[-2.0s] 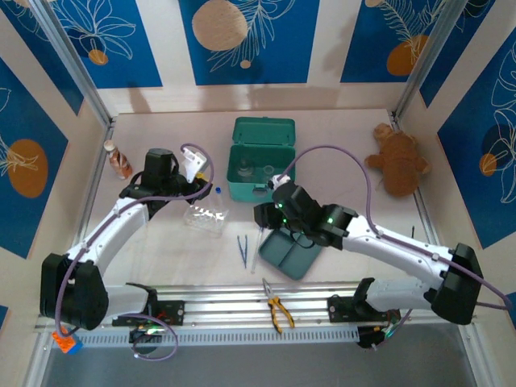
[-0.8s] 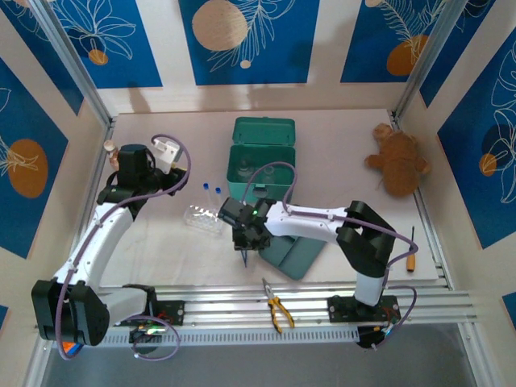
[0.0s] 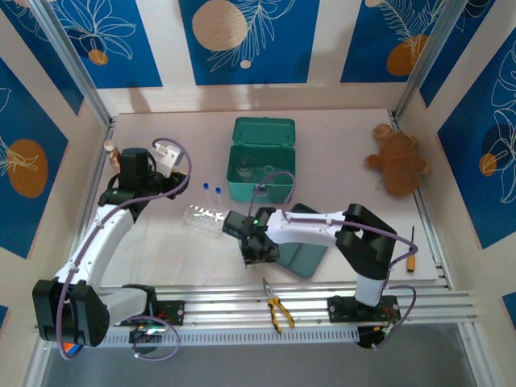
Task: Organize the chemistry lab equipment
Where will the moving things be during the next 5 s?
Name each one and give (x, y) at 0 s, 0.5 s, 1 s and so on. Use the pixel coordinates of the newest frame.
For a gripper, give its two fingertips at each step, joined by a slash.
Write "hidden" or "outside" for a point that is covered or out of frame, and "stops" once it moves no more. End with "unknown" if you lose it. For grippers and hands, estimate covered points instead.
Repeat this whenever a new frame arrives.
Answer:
clear test tube with blue cap: (257, 249) (257, 249) (257, 249) (257, 248) (255, 239) (241, 213) (213, 203) (205, 196) (201, 193) (199, 193) (195, 193)
robot's left gripper: (175, 170)/(186, 176) (175, 170)/(186, 176) (175, 171)/(186, 177) (174, 171)/(186, 177) (171, 168)/(184, 173) (179, 168)/(190, 173) (185, 171)/(195, 177) (190, 174)/(200, 180) (190, 173)/(199, 179) (187, 171)/(195, 175) (191, 173)/(193, 175)
robot's right gripper: (254, 259)/(265, 258) (252, 250)/(264, 249) (252, 250)/(262, 250) (257, 250)/(262, 250) (264, 245)/(268, 245) (242, 222)/(247, 221) (215, 211)/(219, 209) (205, 204)/(210, 202) (195, 201)/(199, 199) (190, 204)/(194, 201) (188, 203)/(193, 200)

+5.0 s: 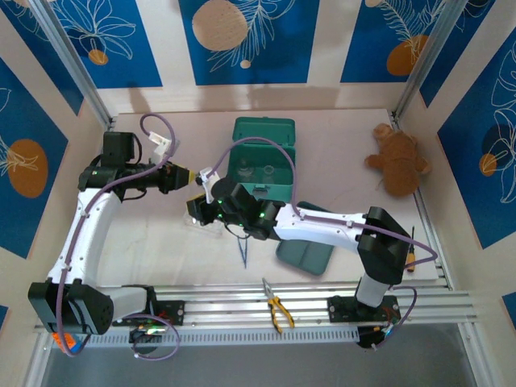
clear test tube with blue cap: (195, 193) (184, 195) (184, 191) (186, 189) (187, 189) (188, 190) (190, 193) (191, 197) (192, 200) stops
robot's left gripper: (191, 173)/(193, 175) (186, 175)/(188, 177) (181, 174)/(184, 175) (182, 167)/(185, 169) (184, 166)/(187, 167) (188, 169)/(190, 170) (191, 170)/(194, 171) (192, 172)/(194, 174) (190, 178)/(198, 182) (186, 170)/(197, 176) (183, 165)/(194, 170)
robot's right gripper: (188, 203)/(193, 200) (191, 203)/(202, 197) (213, 205)/(225, 199) (218, 204)/(230, 199) (220, 207)/(232, 202) (221, 208)/(234, 203) (224, 210)/(237, 205) (225, 209)/(237, 205) (226, 210)/(239, 205) (230, 214)/(243, 209) (234, 232)/(247, 227)

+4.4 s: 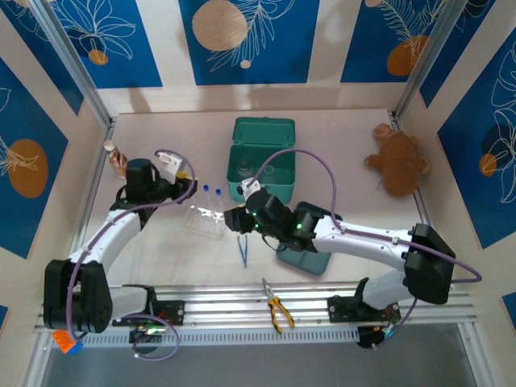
blue tweezers: (244, 251) (244, 251) (244, 251) (247, 248) (252, 242) (275, 241) (317, 248) stops
robot's left gripper: (187, 175)/(197, 180) (184, 166)/(195, 171) (174, 153)/(186, 158) (174, 156)/(186, 161) (175, 157)/(187, 162) (184, 158)/(196, 163) (188, 152)/(200, 158) (190, 150)/(202, 156) (194, 150)/(206, 156) (209, 151)/(220, 159) (214, 140)/(225, 147)
robot's right gripper: (228, 212)/(240, 207) (233, 227)/(246, 222) (240, 248)/(252, 244) (239, 251)/(251, 249) (246, 248)/(251, 247) (272, 237)/(278, 237) (322, 246)/(328, 248) (318, 243)/(324, 245) (315, 240)/(326, 244) (313, 234)/(325, 238) (277, 186)/(289, 190)

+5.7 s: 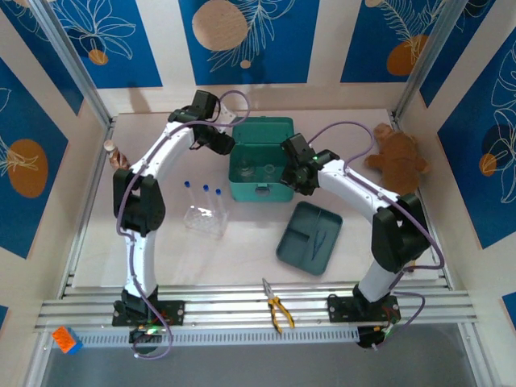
clear glass flask: (246, 168) (248, 168) (246, 173) (244, 177) (246, 179) (248, 182) hidden (248, 182) stops
robot's left gripper: (220, 141)/(230, 148) (225, 143)/(235, 150) (229, 144)/(236, 149) (227, 160)/(233, 165) (227, 166)/(235, 173) (229, 155)/(239, 165) (281, 189)/(289, 202) (303, 214)/(311, 225) (308, 222)/(316, 232) (308, 231)/(314, 238) (313, 232)/(313, 232)
robot's right gripper: (288, 180)/(299, 185) (287, 180)/(298, 185) (289, 179)/(300, 184) (295, 171)/(305, 175) (295, 158)/(307, 163) (311, 170)/(324, 176) (341, 212)/(354, 220) (367, 220)/(378, 231) (371, 219)/(382, 231) (371, 219)/(380, 229) (371, 219)/(379, 227)

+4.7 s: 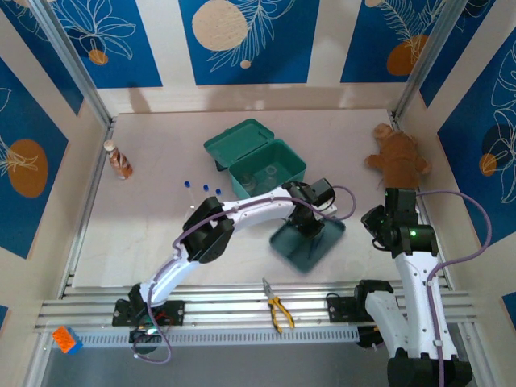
blue tweezers: (315, 244) (314, 244) (314, 227) (301, 201) (278, 175) (274, 171) (272, 175) (271, 180) (268, 183) stops
gray-green divided tray: (308, 236) (310, 234) (312, 218) (300, 193) (276, 167) (270, 164) (269, 166) (266, 169) (263, 172) stops
robot's left gripper: (311, 233)/(312, 235) (315, 232)/(315, 232) (323, 217)/(323, 217) (310, 189)/(310, 189) (277, 155)/(277, 155) (274, 155)/(274, 156) (273, 157)/(273, 158) (270, 166)/(270, 166) (269, 170)/(270, 170) (260, 159)/(272, 168) (198, 119)/(218, 121)
robot's right gripper: (371, 219)/(379, 228) (370, 219)/(378, 227) (370, 215)/(378, 223) (367, 208)/(374, 216) (350, 199)/(359, 206) (343, 199)/(352, 205) (339, 198)/(348, 204) (338, 198)/(347, 204) (323, 197)/(333, 202) (306, 193)/(317, 199) (289, 182)/(301, 190)

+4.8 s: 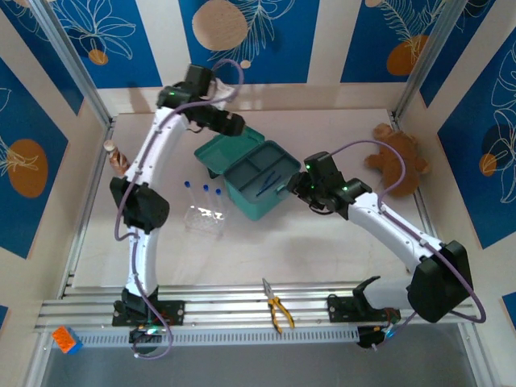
green box with hinged lid: (250, 169) (250, 169) (250, 169) (250, 169) (249, 169) (249, 164) (252, 162) (261, 173) (264, 179) stops
robot's left gripper: (223, 123)/(241, 130) (194, 139)/(210, 135) (193, 144)/(206, 139) (201, 156)/(210, 148) (206, 154)/(212, 143) (204, 136)/(208, 125) (216, 130)/(224, 125) (240, 138)/(250, 144) (247, 151)/(262, 167) (248, 153)/(263, 172) (248, 154)/(264, 173)
robot's right gripper: (293, 185)/(306, 192) (284, 180)/(296, 189) (290, 179)/(300, 189) (292, 176)/(303, 186) (298, 175)/(308, 186) (299, 175)/(310, 185) (301, 175)/(312, 186) (303, 182)/(313, 193) (294, 194)/(301, 204) (286, 182)/(292, 191) (290, 186)/(296, 197)

